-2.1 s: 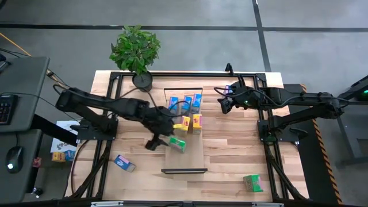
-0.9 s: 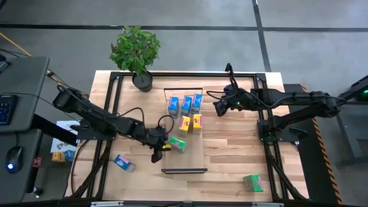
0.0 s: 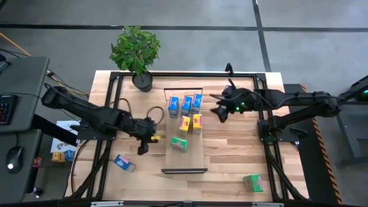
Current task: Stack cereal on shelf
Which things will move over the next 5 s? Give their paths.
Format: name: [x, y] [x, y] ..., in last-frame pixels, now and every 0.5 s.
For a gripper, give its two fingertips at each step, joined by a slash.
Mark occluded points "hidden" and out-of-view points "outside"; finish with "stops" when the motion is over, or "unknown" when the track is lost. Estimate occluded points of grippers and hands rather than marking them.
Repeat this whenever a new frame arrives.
robot's left gripper: [159, 142]/[159, 142] [151, 115]/[151, 115] [149, 118]/[149, 118] [149, 118]/[149, 118] [149, 117]/[149, 117] [149, 117]/[149, 117] [153, 129]/[153, 129] [171, 140]/[171, 140] [175, 148]/[175, 148] stops
robot's right gripper: [210, 110]/[216, 104] [190, 141]/[189, 134] [176, 153]/[177, 149] [176, 155]/[176, 155] [185, 149]/[185, 149] [190, 142]/[190, 142] [187, 152]/[187, 152] [186, 149]/[186, 149] [188, 144]/[188, 144] [194, 145]/[194, 145] [206, 142]/[206, 142]

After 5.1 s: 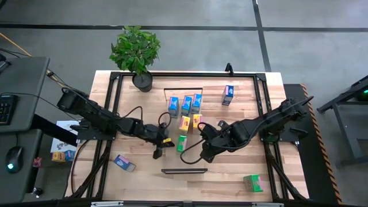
green cereal box: [182, 144] [184, 144] [187, 144] [190, 144] [193, 144] [196, 146] stops
robot's left gripper: [174, 147]/[174, 147] [177, 150]/[177, 150] [183, 153]/[183, 153] [182, 146]/[182, 146] [186, 145]/[186, 145] [188, 149]/[188, 149] [177, 150]/[177, 150] [170, 131]/[170, 131] [170, 130]/[170, 130] stops
robot's right gripper: [206, 141]/[206, 141] [206, 141]/[206, 141] [205, 141]/[205, 141] [203, 142]/[203, 142] [205, 140]/[205, 140] [208, 139]/[208, 139] [232, 137]/[233, 136] [252, 177]/[264, 173] [250, 184]/[264, 180] [246, 183]/[259, 180] [250, 182]/[258, 180]

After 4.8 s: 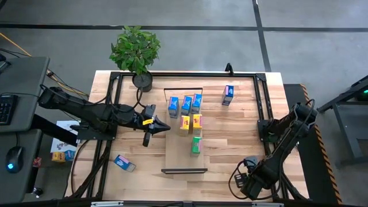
green cereal box: hidden hidden [207, 155] [197, 151] [186, 146] [185, 144] [185, 143] [183, 140] stops
robot's left gripper: [170, 129]/[170, 129] [171, 126]/[171, 126] [168, 123]/[168, 123] [145, 110]/[145, 110] [151, 115]/[151, 115] [152, 118]/[152, 118] [152, 118]/[152, 118] [154, 123]/[154, 123] [156, 125]/[156, 125] [166, 138]/[166, 138] [167, 136]/[167, 136]
robot's right gripper: [248, 181]/[258, 179] [251, 186]/[257, 184] [213, 154]/[216, 151] [182, 139]/[187, 136] [180, 143]/[185, 141] [184, 143]/[190, 142] [185, 144]/[191, 143] [183, 144]/[192, 143] [187, 142]/[194, 137] [210, 153]/[211, 153] [197, 159]/[197, 159]

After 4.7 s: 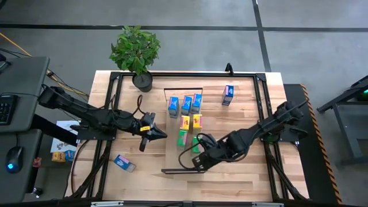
green cereal box: [196, 145] [195, 142] [193, 138] [193, 136] [193, 135] stops
robot's left gripper: [167, 137]/[167, 137] [167, 137]/[167, 137] [166, 137]/[166, 137] [167, 133]/[167, 133] [170, 156]/[170, 156] [181, 156]/[181, 156] [183, 147]/[183, 147] [181, 145]/[181, 145] [169, 126]/[169, 126] [173, 123]/[173, 123] [176, 121]/[176, 121]
robot's right gripper: [203, 160]/[203, 160] [196, 156]/[196, 156] [196, 148]/[196, 148] [195, 143]/[195, 143] [202, 134]/[202, 134] [203, 132]/[203, 132] [203, 131]/[203, 131] [211, 120]/[211, 120] [210, 115]/[210, 115] [205, 112]/[205, 112] [204, 110]/[204, 110]

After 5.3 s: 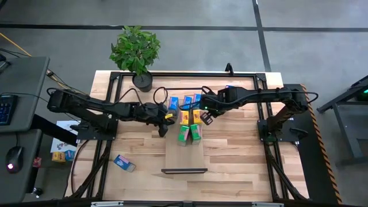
dark blue cereal box: [228, 95] [228, 95] [228, 95] [228, 95] [228, 95] [228, 95] [228, 95] [228, 95] [229, 96] [236, 96] [229, 128]
robot's left gripper: [175, 123]/[175, 123] [163, 115]/[163, 115] [165, 115]/[165, 115] [175, 140]/[175, 140] [180, 140]/[180, 140] [168, 120]/[168, 120] [163, 113]/[163, 113] stops
robot's right gripper: [211, 111]/[211, 111] [228, 96]/[228, 96] [230, 97]/[230, 97] [230, 95]/[230, 95] [231, 94]/[231, 94] [222, 88]/[229, 87] [223, 87]/[236, 88] [223, 92]/[235, 93] [225, 94]/[233, 94] [232, 94]/[237, 93] [227, 126]/[229, 124]

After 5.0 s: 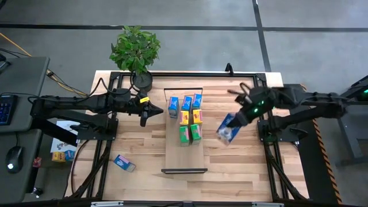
dark blue cereal box: [229, 128] [214, 147] [207, 147] [204, 149] [201, 151] stops
robot's left gripper: [163, 111]/[163, 111] [163, 107]/[163, 107] [163, 108]/[163, 108] [163, 107]/[163, 107] [163, 107]/[163, 107] [163, 107]/[163, 107] [163, 107]/[163, 107] [163, 107]/[163, 107] [163, 107]/[163, 107] [165, 104]/[165, 105] [168, 114]/[165, 121]
robot's right gripper: [227, 126]/[229, 124] [212, 146]/[213, 142] [204, 144]/[209, 141] [201, 148]/[207, 146] [200, 149]/[206, 148] [199, 148]/[205, 148] [195, 150]/[205, 149] [195, 151]/[204, 149] [197, 141]/[206, 138] [208, 117]/[218, 113] [230, 111]/[240, 107]

